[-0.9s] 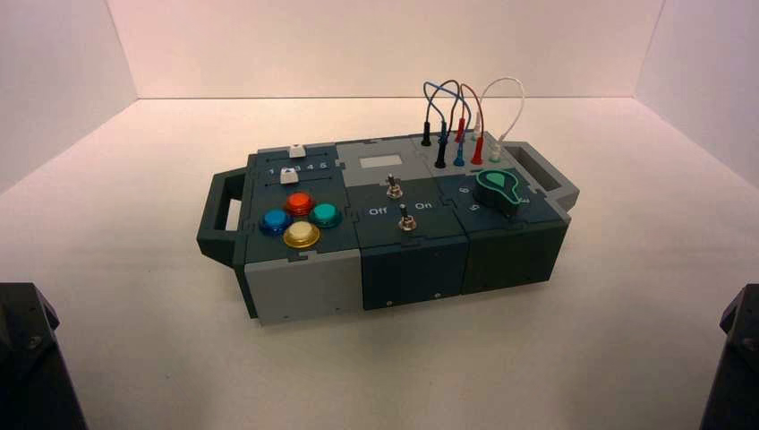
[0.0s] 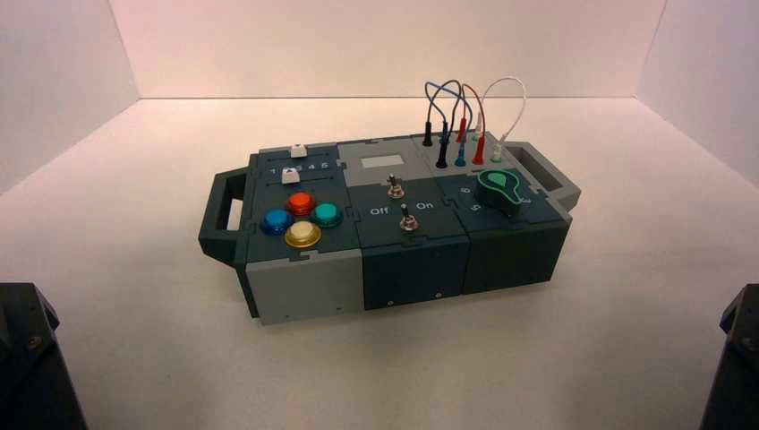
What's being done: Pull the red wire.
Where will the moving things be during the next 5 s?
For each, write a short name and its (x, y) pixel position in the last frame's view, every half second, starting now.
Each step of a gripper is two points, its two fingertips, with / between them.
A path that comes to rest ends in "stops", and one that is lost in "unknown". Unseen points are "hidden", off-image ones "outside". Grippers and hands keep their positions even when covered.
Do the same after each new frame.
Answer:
robot's left gripper: outside outside (328, 60)/(329, 60) (341, 72)/(341, 72) (371, 103)/(371, 103) (367, 111)/(367, 111) (365, 116)/(365, 116) (362, 122)/(362, 122) (360, 130)/(360, 130) (361, 137)/(361, 137) (361, 137)/(361, 137)
robot's right gripper: outside outside outside (650, 2)/(650, 2) (603, 44)/(616, 44) (555, 98)/(592, 94) (517, 124)/(565, 117) (486, 132)/(532, 125) (469, 133)/(511, 126) (467, 144)/(506, 137) (466, 157)/(502, 150)

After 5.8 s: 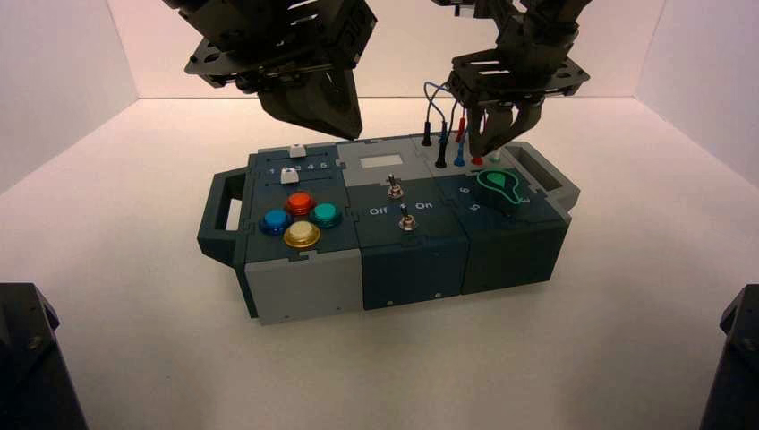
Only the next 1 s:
red wire: (472, 122) (469, 110) (467, 101)
robot's right gripper: (472, 154)/(488, 150) (475, 151)/(487, 149) (476, 110)/(486, 107)

